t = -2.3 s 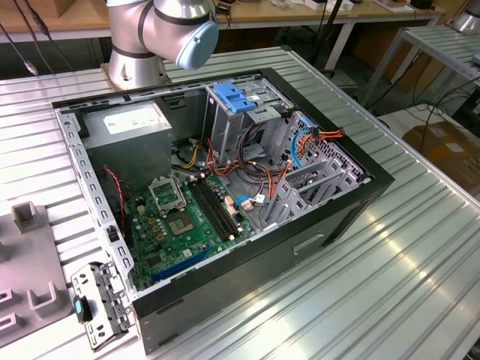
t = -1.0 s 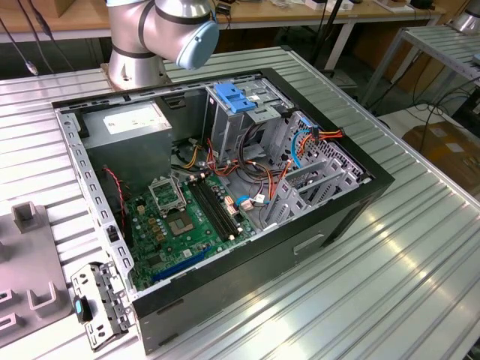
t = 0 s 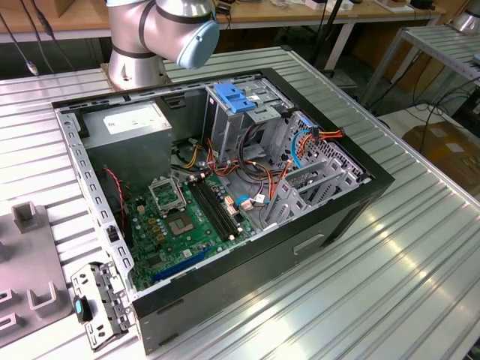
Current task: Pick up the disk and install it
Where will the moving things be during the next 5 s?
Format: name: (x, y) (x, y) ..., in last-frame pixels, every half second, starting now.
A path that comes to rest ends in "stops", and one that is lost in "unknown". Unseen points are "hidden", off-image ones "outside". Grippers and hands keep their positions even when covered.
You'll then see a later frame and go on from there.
hard disk in blue caddy: hidden (1, 106) (3, 103) (5, 97) (7, 93) (9, 87) (11, 80) (12, 77) (14, 75) (15, 72) (16, 69)

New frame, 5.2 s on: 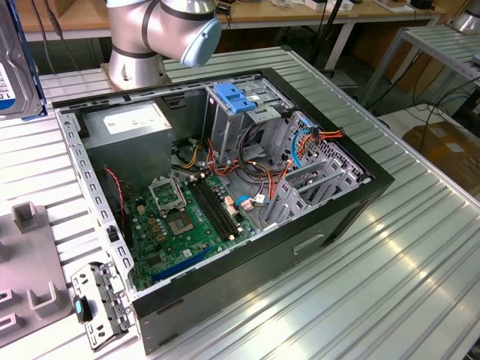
hard disk in blue caddy: (17, 68) (18, 66) (21, 65) (23, 64) (25, 63) (28, 62) (30, 61) (32, 60) (34, 59) (37, 58) (40, 58)

